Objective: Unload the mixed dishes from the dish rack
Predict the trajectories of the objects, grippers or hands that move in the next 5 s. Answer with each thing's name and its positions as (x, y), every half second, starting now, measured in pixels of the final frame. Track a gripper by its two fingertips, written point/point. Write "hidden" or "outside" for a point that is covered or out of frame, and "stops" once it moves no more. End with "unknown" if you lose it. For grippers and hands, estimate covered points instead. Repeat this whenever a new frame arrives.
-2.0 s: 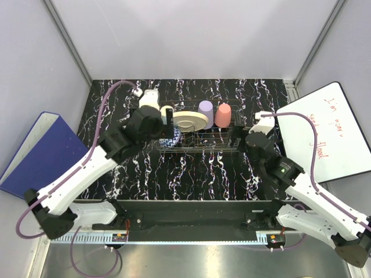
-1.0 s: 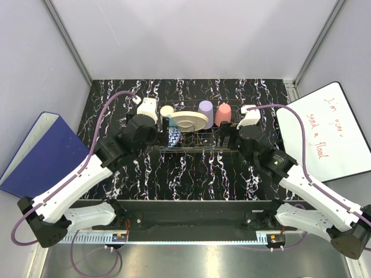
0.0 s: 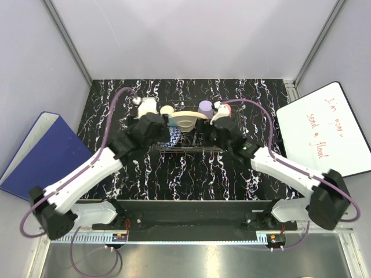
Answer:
blue and red patterned bowl: (170, 137) (170, 138) (169, 138) (169, 138) (168, 138) (166, 137) (162, 136) (160, 134) (158, 133) stops
cream and blue plate: (185, 121) (185, 121) (185, 121) (185, 121) (185, 121) (184, 120) (183, 119) (179, 118) (176, 117) (172, 115) (171, 116)
wire dish rack: (201, 127) (201, 127) (201, 127) (201, 127) (200, 127) (200, 126) (198, 126) (195, 125) (192, 123) stops
purple cup: (205, 114) (205, 114) (205, 114) (205, 114) (205, 114) (205, 114) (204, 114) (200, 112) (196, 111) stops
pink cup: (223, 115) (223, 115) (223, 115) (223, 115) (223, 115) (222, 115) (221, 115) (218, 114) (214, 114) stops
cream cup with brown band: (168, 115) (168, 115) (168, 115) (168, 115) (167, 115) (167, 114) (165, 114) (162, 113) (159, 111) stops
robot's left gripper: (143, 131)/(164, 130) (122, 135)/(143, 129) (123, 137)/(143, 131) (123, 138)/(144, 133) (124, 140)/(144, 134) (125, 141)/(145, 135) (125, 142)/(145, 136) stops
robot's right gripper: (187, 135)/(202, 135) (170, 133)/(182, 135) (171, 133)/(181, 136) (172, 137)/(184, 139) (170, 135)/(181, 138) (167, 133)/(175, 134) (164, 130)/(170, 132) (166, 129)/(169, 130) (166, 130)/(167, 130) (166, 134)/(166, 134) (163, 131)/(166, 133)

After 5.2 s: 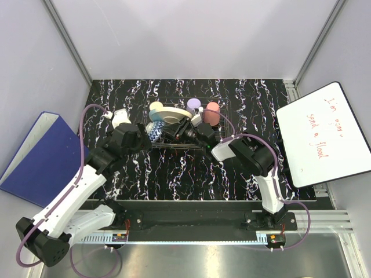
blue and red patterned bowl: (155, 131) (155, 131) (154, 131) (157, 133) (162, 137) (163, 138) (163, 139) (163, 141) (162, 142) stops
cream and blue plate: (171, 116) (170, 115) (169, 114) (171, 117) (176, 122) (176, 122) (177, 124) (177, 126) stops
wire dish rack: (190, 123) (188, 123) (187, 122) (189, 124) (192, 129) (193, 129) stops
purple cup: (194, 111) (192, 110) (191, 110) (193, 112) (197, 116) (198, 117) stops
pink cup: (212, 114) (211, 113) (209, 113) (211, 115) (216, 119) stops
cream cup with brown band: (157, 111) (155, 110) (154, 110) (156, 111) (159, 115) (159, 116) (159, 117) (159, 120) stops
robot's left gripper: (128, 143)/(148, 138) (128, 144)/(148, 139) (130, 145)/(149, 139) (130, 145)/(149, 139) (131, 145)/(150, 139) (131, 145)/(150, 139) (132, 145)/(151, 139) (133, 145)/(151, 139) (134, 144)/(152, 138) (134, 144)/(153, 139) (142, 144)/(159, 141)
robot's right gripper: (162, 128)/(164, 131) (161, 130)/(163, 132) (162, 132)/(162, 133) (164, 134)/(164, 134) (171, 139)/(171, 139) (170, 138)/(170, 138) (171, 140)/(171, 140) (169, 134)/(169, 134) (172, 137)/(172, 137) (173, 139)/(173, 139) (175, 142)/(179, 141)

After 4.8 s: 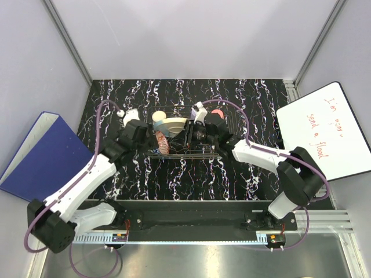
blue and red patterned bowl: (160, 143) (159, 144) (158, 142) (157, 142) (158, 142) (159, 142) (163, 140) (175, 138) (196, 150) (203, 156) (201, 157)
robot's left gripper: (137, 145)/(155, 141) (138, 137)/(156, 134) (124, 138)/(143, 131) (121, 141)/(140, 134) (121, 143)/(139, 135) (121, 143)/(140, 136) (122, 143)/(140, 136) (124, 137)/(143, 131) (137, 127)/(157, 126) (166, 133)/(181, 141) (173, 140)/(187, 150)
robot's right gripper: (172, 140)/(175, 140) (173, 140)/(177, 139) (156, 153)/(167, 148) (153, 150)/(163, 146) (153, 147)/(161, 143) (155, 146)/(155, 146) (160, 145)/(160, 145) (172, 145)/(172, 145) (195, 167)/(195, 167) (202, 173)/(202, 173) (201, 175)/(201, 175)

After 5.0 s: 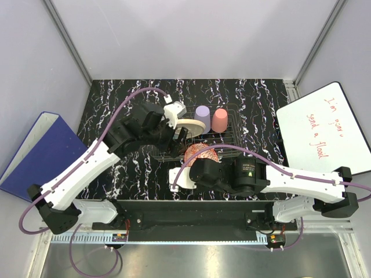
blue and red patterned bowl: (201, 157) (198, 158) (197, 158) (197, 158) (194, 155) (175, 126) (141, 92) (131, 89) (129, 99) (129, 106) (128, 107)
robot's left gripper: (172, 140)/(187, 150) (174, 133)/(189, 144) (185, 143)/(195, 152) (189, 152)/(192, 154) (190, 153)/(190, 153) (171, 124)/(171, 124) (125, 93)/(125, 93) (122, 95)/(122, 95) (119, 108)/(119, 108) (120, 113)/(121, 112) (117, 119)/(127, 109)
robot's right gripper: (200, 175)/(200, 175) (199, 176)/(199, 176) (197, 175)/(197, 175) (197, 175)/(197, 175) (196, 181)/(196, 164) (198, 158)/(214, 134) (205, 155)/(226, 141) (204, 155)/(225, 141) stops

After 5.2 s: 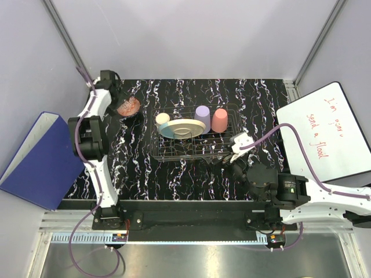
cream and blue plate: (182, 129) (182, 129) (182, 129) (182, 129) (182, 129) (182, 129) (182, 129) (178, 128) (176, 116) (186, 121) (178, 133)
purple cup: (202, 119) (202, 119) (202, 119) (202, 119) (202, 119) (202, 119) (202, 119) (199, 119) (196, 116) stops
pink cup: (220, 120) (220, 120) (220, 120) (220, 120) (220, 120) (220, 120) (220, 120) (215, 118) (212, 113) stops
robot's left gripper: (116, 112)/(126, 101) (134, 85)/(149, 73) (131, 120)/(149, 114) (170, 114)/(185, 126) (180, 111)/(189, 128) (183, 120)/(188, 131) (186, 119)/(188, 124) (182, 118)/(185, 122) (180, 108)/(182, 111) (193, 108)/(195, 111) (187, 138)/(187, 140)
robot's right gripper: (202, 157)/(224, 144) (196, 136)/(218, 124) (192, 107)/(211, 96) (212, 98)/(234, 94) (214, 112)/(235, 107) (214, 112)/(235, 107) (216, 114)/(237, 110) (217, 113)/(238, 109) (216, 112)/(237, 109) (222, 102)/(244, 105) (229, 107)/(250, 111)

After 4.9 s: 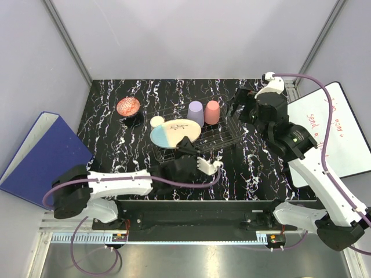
cream and blue plate: (176, 134) (186, 129) (195, 131) (199, 134) (200, 133) (205, 120) (235, 81) (247, 92) (245, 94) (243, 97) (243, 98)
robot's left gripper: (187, 138)/(187, 140) (198, 141)/(198, 142) (207, 145)/(207, 147) (214, 149)/(213, 150) (212, 148)/(213, 149) (211, 130)/(216, 140) (153, 101)/(177, 109) (138, 120)/(163, 124) (149, 124)/(171, 129) (153, 125)/(174, 131) (155, 127)/(175, 133)
robot's right gripper: (228, 102)/(250, 107) (221, 118)/(242, 121) (211, 124)/(230, 125) (208, 126)/(221, 127) (214, 118)/(215, 119) (217, 116)/(218, 116) (254, 73)/(254, 74) (264, 87)/(265, 89) (259, 92)/(260, 93) (258, 94)/(259, 95) (256, 95)/(258, 99)

